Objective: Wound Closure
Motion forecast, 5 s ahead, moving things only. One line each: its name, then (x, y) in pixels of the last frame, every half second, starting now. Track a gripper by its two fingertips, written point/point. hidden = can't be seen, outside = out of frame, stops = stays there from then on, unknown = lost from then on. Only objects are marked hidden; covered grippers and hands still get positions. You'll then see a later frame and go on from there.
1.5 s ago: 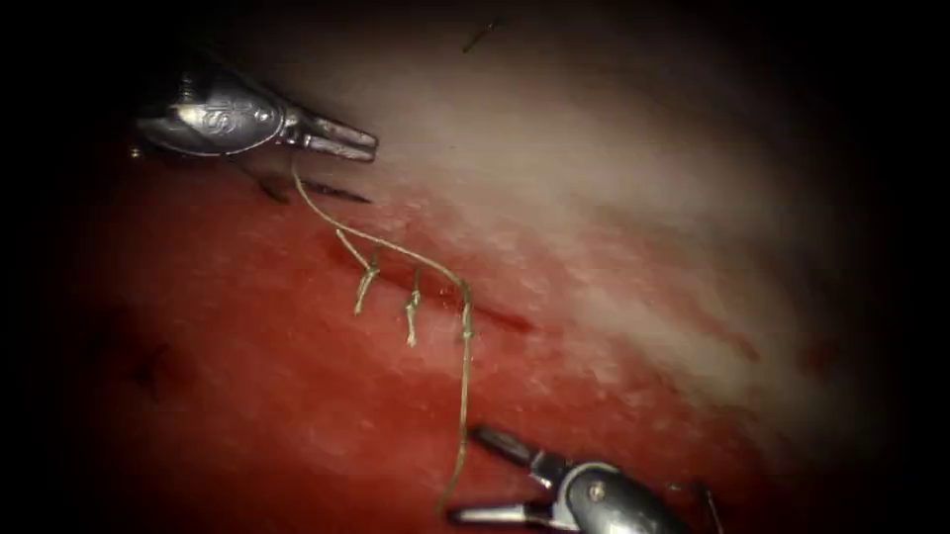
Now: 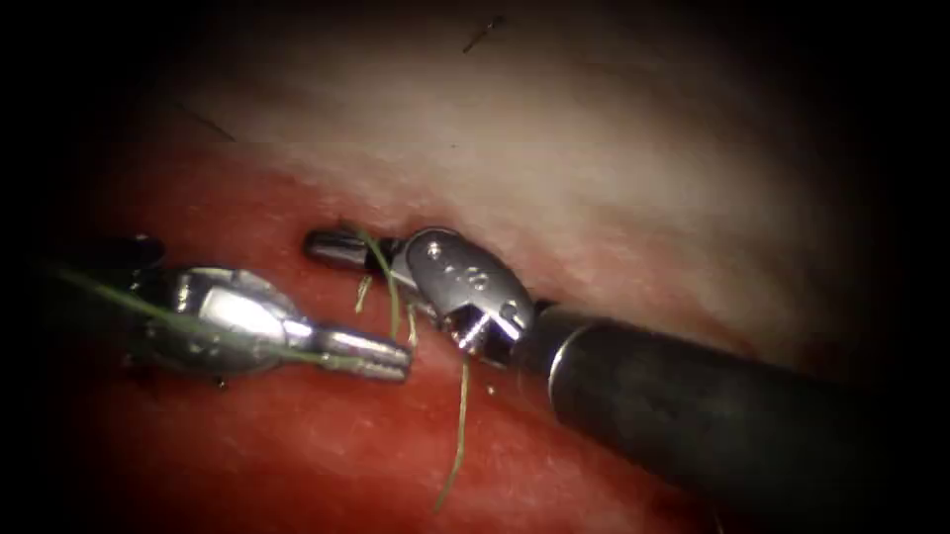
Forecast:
curved metal needle: hidden hidden hidden (364, 423) (347, 421) (330, 411) (327, 405) (324, 405) (312, 409) (285, 414) (291, 390)
green suture thread: (349, 341) (393, 359) (437, 378) (453, 389) (429, 382) (418, 373) (410, 377) (401, 380) (380, 382) (371, 397) (387, 422)
left gripper: (411, 355)/(407, 375) (434, 334)/(430, 352) (457, 313)/(454, 330) (466, 311)/(462, 328) (439, 316)/(433, 330) (416, 309)/(411, 322) (411, 302)/(406, 316) (406, 307)/(401, 321) (395, 324)/(389, 337) (370, 377)/(364, 392) (360, 462)/(353, 478)
right gripper: (309, 237)/(306, 249) (344, 249)/(342, 260) (380, 260)/(379, 271) (383, 273)/(386, 286) (386, 299)/(403, 323) (409, 339)/(452, 385) (415, 391)/(471, 441) (418, 419)/(466, 459) (427, 432)/(438, 443) (434, 420)/(443, 433) (437, 418)/(446, 431)

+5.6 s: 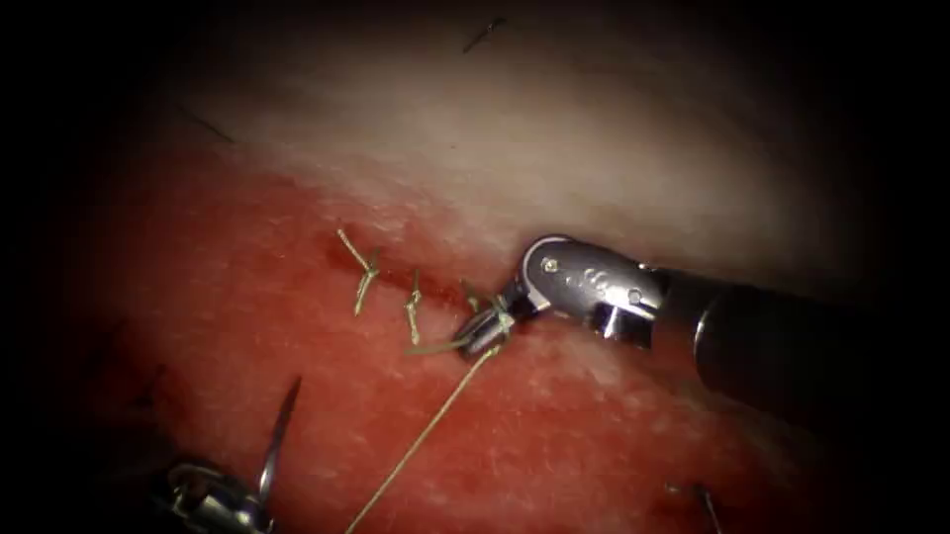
curved metal needle: (275, 452) (241, 459) (212, 481) (202, 504) (197, 527) hidden hidden hidden hidden (184, 524) (160, 494)
green suture thread: (438, 393) (432, 375) (426, 376) (425, 370) (425, 360) (425, 359) (412, 354) (389, 349) (371, 338) (371, 309) (369, 290)
left gripper: outside outside outside outside outside outside outside outside (286, 398)/(280, 422) (378, 286)/(374, 313) (413, 310)/(403, 338)
right gripper: (456, 343)/(466, 357) (468, 288)/(476, 299) (482, 264)/(490, 275) (473, 248)/(478, 258) (457, 231)/(460, 242) (461, 230)/(464, 240) (500, 212)/(502, 234) (559, 186)/(560, 226) (602, 177)/(602, 235) (583, 242)/(583, 311) (449, 218)/(443, 265)

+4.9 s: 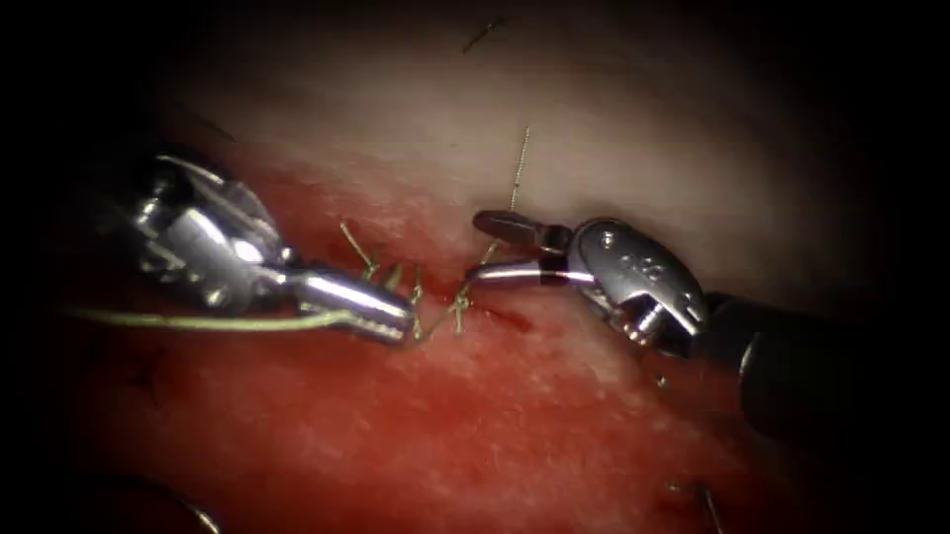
curved metal needle: (156, 497) (171, 485) (184, 476) (194, 472) (203, 471) (212, 470) (216, 467) stops
green suture thread: (368, 294) (370, 278) (377, 256) (379, 243) (379, 235) (380, 226) (361, 221) (340, 215) (355, 239) (373, 260) (377, 259)
left gripper: (414, 311)/(405, 340) (409, 307)/(396, 333) (406, 262)/(391, 285) (402, 227)/(388, 248) (397, 201)/(385, 220) (392, 175)/(382, 192) (418, 180)/(409, 195) (445, 186)/(439, 201) (454, 238)/(448, 250) (449, 282)/(443, 297) (477, 272)/(470, 287)
right gripper: (473, 220)/(466, 276) (382, 215)/(378, 236) (328, 238)/(328, 250) (331, 265)/(331, 279) (349, 290)/(350, 305) (367, 316)/(368, 331) (387, 288)/(399, 332) (407, 257)/(430, 332) (451, 214)/(451, 267) (464, 190)/(454, 217) (495, 210)/(480, 230)

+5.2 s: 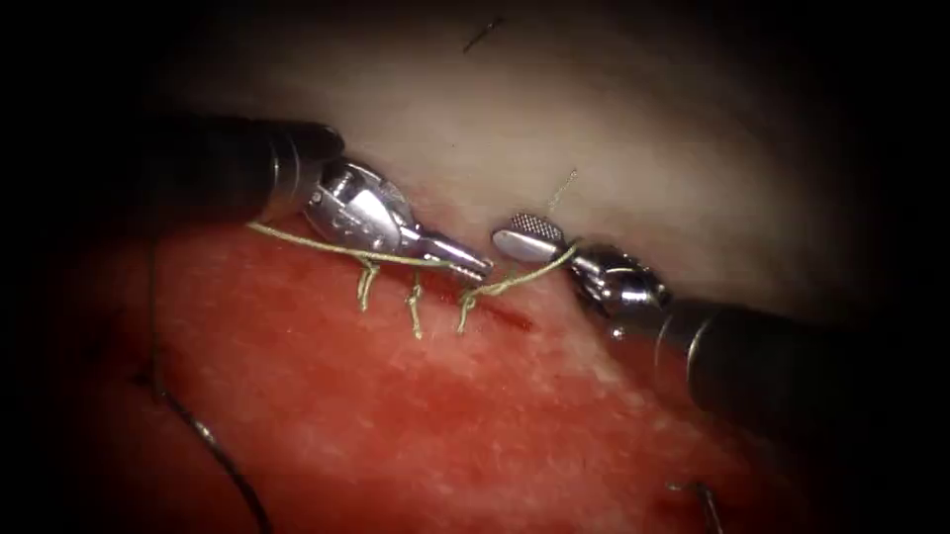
curved metal needle: (221, 461) (224, 463) (224, 462) (229, 464) (231, 466) (238, 467) (251, 466) (264, 465) (281, 454) (300, 438) (300, 438)
green suture thread: (378, 258) (371, 249) (365, 254) (367, 254) (365, 235) (349, 217) (344, 212) (363, 212) (372, 197) (380, 191) (381, 197)
left gripper: (491, 266)/(484, 280) (472, 246)/(466, 261) (466, 253)/(460, 270) (442, 243)/(437, 258) (434, 188)/(431, 202) (431, 111)/(429, 125) (442, 59)/(441, 72) (471, 46)/(471, 58) (492, 29)/(492, 41) (509, 27)/(509, 40) (513, 26)/(513, 40)
right gripper: (511, 221)/(493, 239) (525, 228)/(522, 236) (498, 210)/(496, 218) (483, 237)/(482, 246) (480, 256)/(477, 266) (462, 293)/(458, 306) (430, 361)/(426, 375) (415, 397)/(411, 409) (424, 369)/(419, 383) (423, 374)/(419, 387) (418, 392)/(414, 403)

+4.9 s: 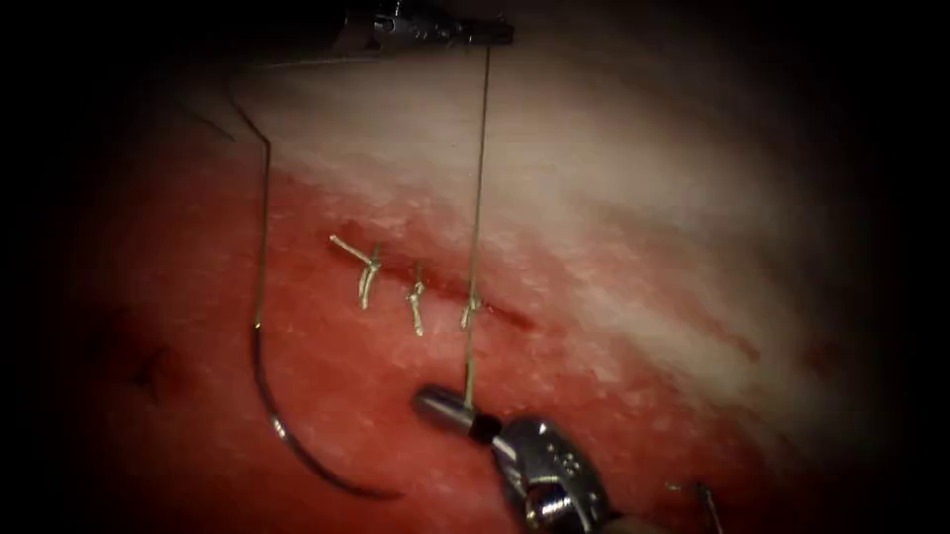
curved metal needle: (300, 438) (298, 438) (305, 438) (313, 441) (325, 453) stops
green suture thread: (382, 197) (378, 197) (358, 201) (337, 208) (319, 217) (320, 191) (323, 186) (320, 190) (326, 190) stops
left gripper: (514, 27)/(514, 40) (511, 25)/(511, 39) (492, 19)/(492, 33) (473, 12)/(473, 25) (462, 2)/(462, 11) (477, 0)/(477, 5) (485, 1)/(485, 14) (487, 2)/(487, 16) (498, 3)/(498, 20) (519, 7)/(520, 27) (529, 14)/(531, 36)
right gripper: (419, 392)/(414, 403) (416, 392)/(411, 403) (415, 396)/(399, 444) (430, 393)/(406, 471) (487, 351)/(464, 431) (464, 268)/(436, 343) (506, 201)/(476, 271) (585, 162)/(564, 241) (443, 215)/(420, 282) (396, 220)/(376, 285) (390, 220)/(368, 283)

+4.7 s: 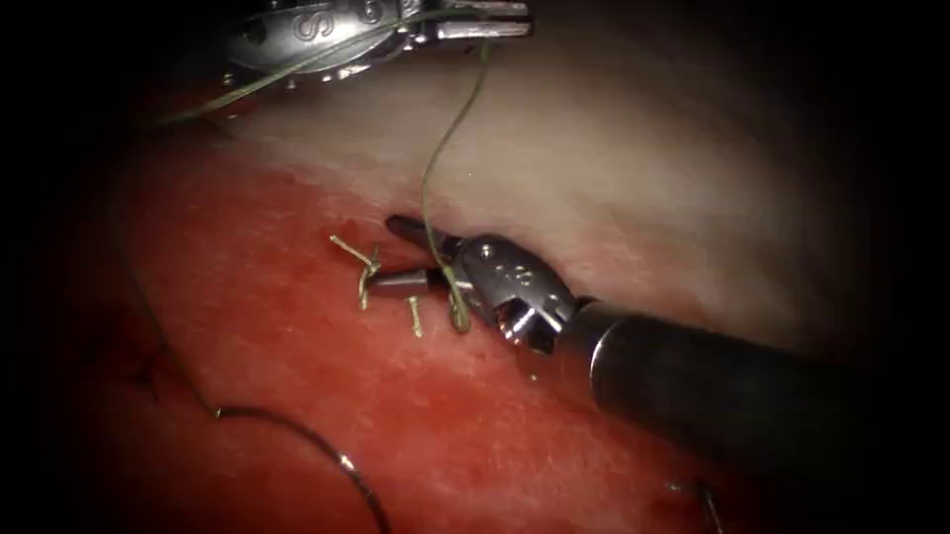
curved metal needle: (325, 451) (325, 455) (325, 456) (325, 457) (321, 459) (313, 452) (319, 444) (337, 434) stops
green suture thread: (330, 185) (332, 185) (330, 183) (328, 180) (313, 182) (261, 183) (260, 162) (329, 155) (349, 152) stops
left gripper: (528, 9)/(530, 30) (530, 18)/(531, 40) (533, 21)/(534, 44) (535, 24)/(537, 47) (513, 33)/(514, 56) (435, 18)/(435, 30) outside (389, 3)/(411, 68) (363, 8)/(378, 107) (408, 145)/(410, 257) (468, 260)/(463, 365)
right gripper: (387, 221)/(367, 286) (392, 220)/(370, 280) (386, 233)/(371, 276) (380, 247)/(373, 271) (398, 253)/(393, 281) (508, 250)/(496, 317) (552, 258)/(540, 325) (551, 262)/(538, 327) (553, 261)/(541, 328) (562, 261)/(550, 329) (564, 262)/(551, 330)

